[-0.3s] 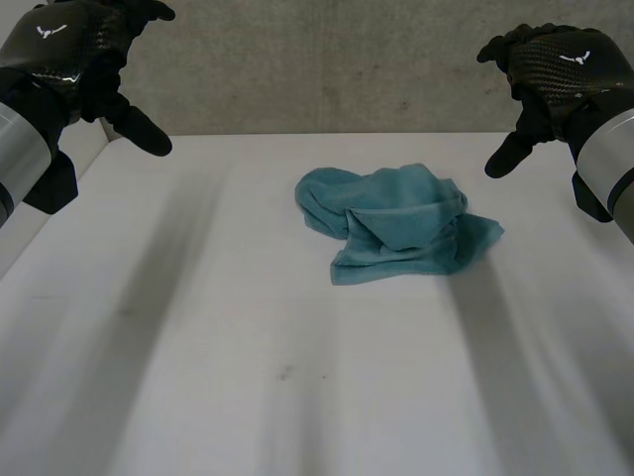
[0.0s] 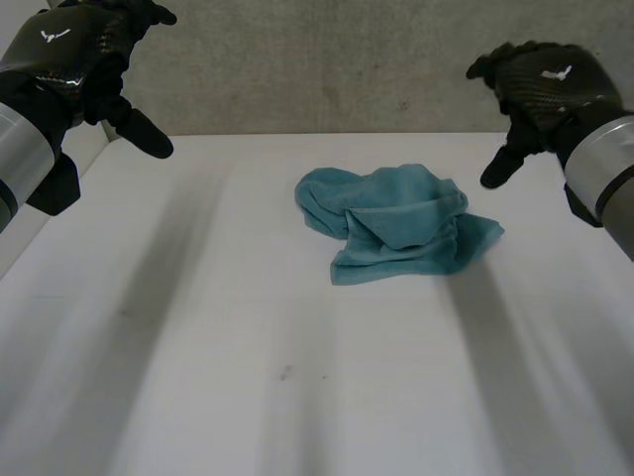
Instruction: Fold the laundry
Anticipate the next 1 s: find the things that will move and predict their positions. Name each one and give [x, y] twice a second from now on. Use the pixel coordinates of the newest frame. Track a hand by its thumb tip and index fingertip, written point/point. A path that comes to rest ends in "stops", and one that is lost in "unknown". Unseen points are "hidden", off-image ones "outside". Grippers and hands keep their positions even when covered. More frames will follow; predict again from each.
teal towel: [396, 224] [396, 224] [395, 210]
left robot hand: [167, 152]/[174, 20] [204, 212]/[211, 111] [270, 259]/[268, 172]
right robot hand: [486, 182]/[470, 75] [425, 235]/[403, 194] [418, 149]/[398, 111]

